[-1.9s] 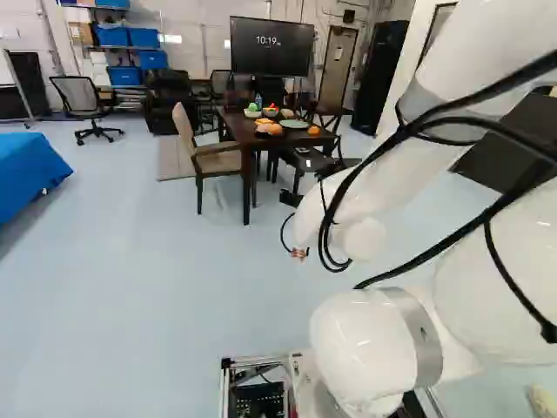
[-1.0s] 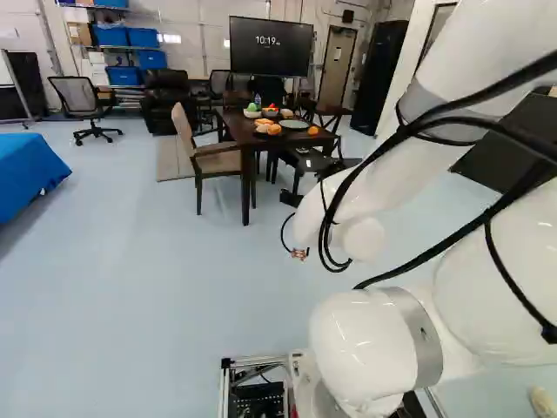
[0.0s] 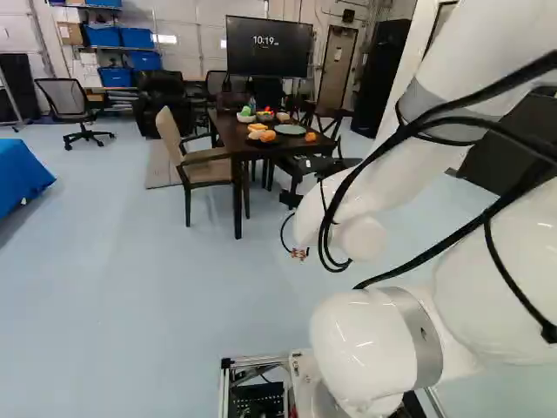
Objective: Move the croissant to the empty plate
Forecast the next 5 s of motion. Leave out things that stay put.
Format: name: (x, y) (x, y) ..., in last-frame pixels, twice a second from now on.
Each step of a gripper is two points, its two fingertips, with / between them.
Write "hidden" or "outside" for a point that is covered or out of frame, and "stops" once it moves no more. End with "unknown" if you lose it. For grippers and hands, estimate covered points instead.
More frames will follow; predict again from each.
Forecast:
golden croissant: (311, 137) (306, 141) (302, 146) (300, 153) (310, 159) (314, 172) (312, 180) (315, 185) (317, 191) (320, 197) (322, 202)

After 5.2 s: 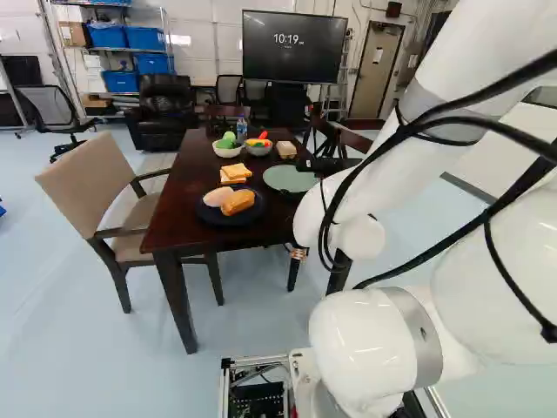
robot's right gripper: (288, 192)/(325, 191) (287, 188)/(325, 188) (290, 183)/(327, 184) (295, 188)/(331, 191) (299, 188)/(335, 193) (303, 189)/(339, 196) (309, 187)/(345, 198) (310, 183)/(346, 197) (314, 183)/(348, 200) (315, 183)/(348, 199) (309, 187)/(341, 204)

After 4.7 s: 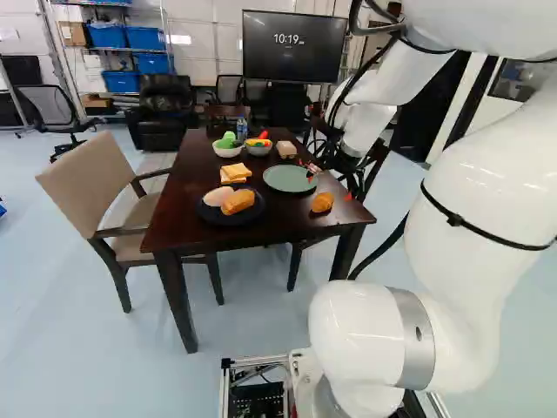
golden croissant: (322, 203) (322, 203) (322, 203) (322, 203) (321, 203) (321, 202) (320, 201) (321, 196) (322, 191) (319, 180) (314, 170)
robot's right gripper: (312, 184)/(345, 200) (310, 189)/(341, 206) (309, 192)/(340, 209) (310, 191)/(341, 208) (312, 194)/(337, 208) (315, 196)/(333, 206) (316, 197)/(332, 206) (316, 195)/(333, 204) (317, 186)/(334, 195) (314, 174)/(330, 183) (309, 165)/(325, 173)

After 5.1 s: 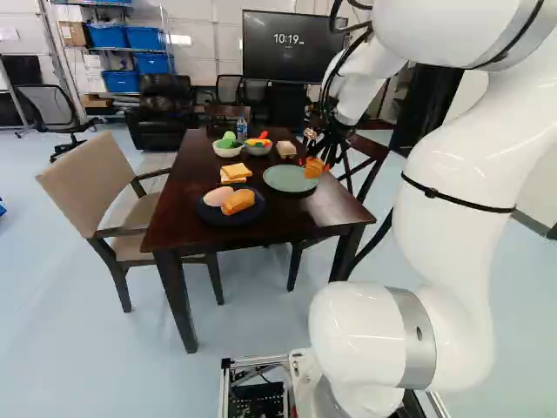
golden croissant: (313, 168) (307, 168) (300, 167) (295, 168) (294, 176) stops
robot's right gripper: (309, 164)/(324, 172) (304, 158)/(319, 166) (294, 160)/(309, 167) (290, 165)/(304, 171) (290, 171)/(304, 177) (285, 166)/(311, 177) (285, 163)/(312, 175) (284, 158)/(312, 170) (285, 152)/(313, 165) (289, 149)/(319, 159) (291, 145)/(322, 154)

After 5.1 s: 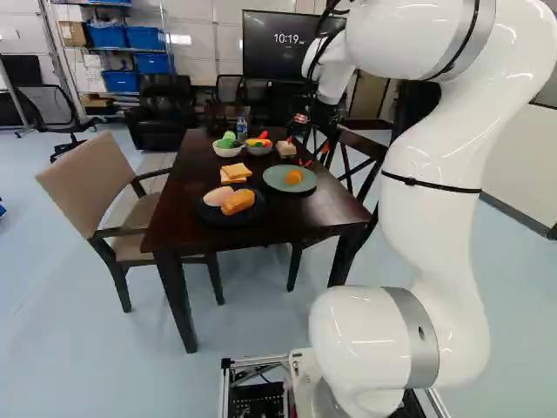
robot's right gripper: (291, 145)/(322, 154) (291, 145)/(322, 154) (291, 146)/(322, 155) (291, 149)/(323, 157) (292, 154)/(323, 161) (292, 160)/(324, 166) (291, 168)/(324, 172) (290, 176)/(324, 179) (289, 183)/(325, 184) (288, 189)/(325, 189) (288, 191)/(325, 191)

